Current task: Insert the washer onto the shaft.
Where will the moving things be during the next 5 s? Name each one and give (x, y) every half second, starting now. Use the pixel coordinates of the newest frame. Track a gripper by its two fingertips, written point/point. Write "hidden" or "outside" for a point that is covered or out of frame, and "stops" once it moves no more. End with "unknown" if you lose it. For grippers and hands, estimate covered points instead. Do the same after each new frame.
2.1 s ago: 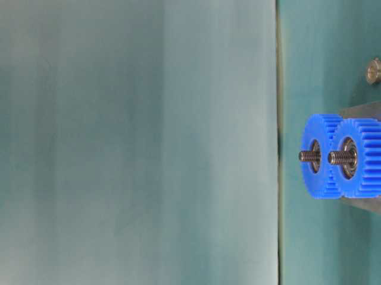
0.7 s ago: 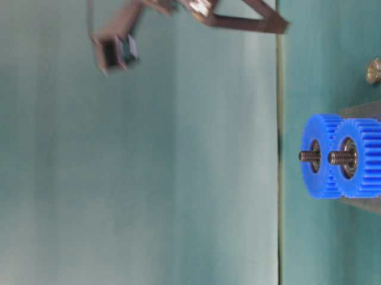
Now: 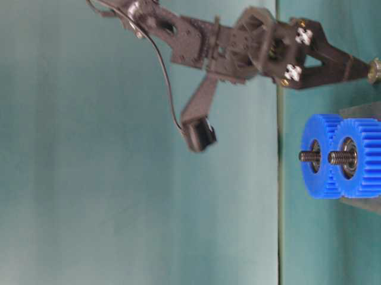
metal washer: (374, 71) (374, 71) (374, 62) (295, 115) (287, 155) (299, 157) (299, 156) (304, 156) (312, 156) stops
robot's right gripper: (371, 79)/(346, 74) outside/(361, 74) (376, 70)/(365, 69) (290, 125)/(284, 121) (286, 165)/(280, 160) (299, 166)/(292, 161) (299, 163)/(292, 159) (304, 159)/(297, 155) (286, 149)/(271, 140) (329, 51)/(307, 58) outside

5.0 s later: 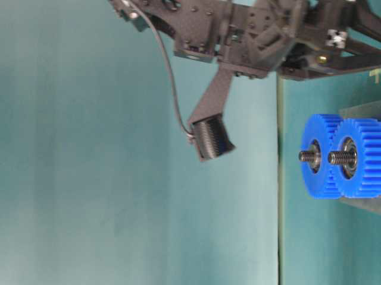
metal washer: hidden hidden hidden hidden (311, 129) (320, 155) (330, 156) (331, 157) (346, 158) (349, 158) (349, 158)
robot's right gripper: outside outside outside outside/(374, 58) (306, 148)/(293, 148) (331, 157)/(316, 158) (339, 161)/(323, 161) (338, 161)/(322, 162) (335, 165)/(302, 165) (243, 98)/(231, 104) (235, 77)/(234, 77)

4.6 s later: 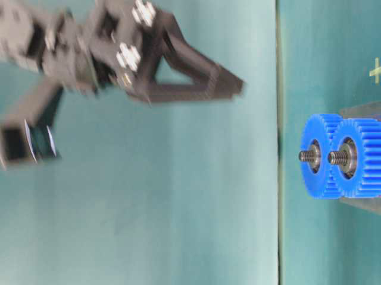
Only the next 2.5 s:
robot's right gripper: (235, 88)/(227, 94) (235, 74)/(235, 74) (226, 45)/(226, 45) (246, 14)/(246, 14) (242, 16)/(242, 16) (241, 15)/(240, 16)

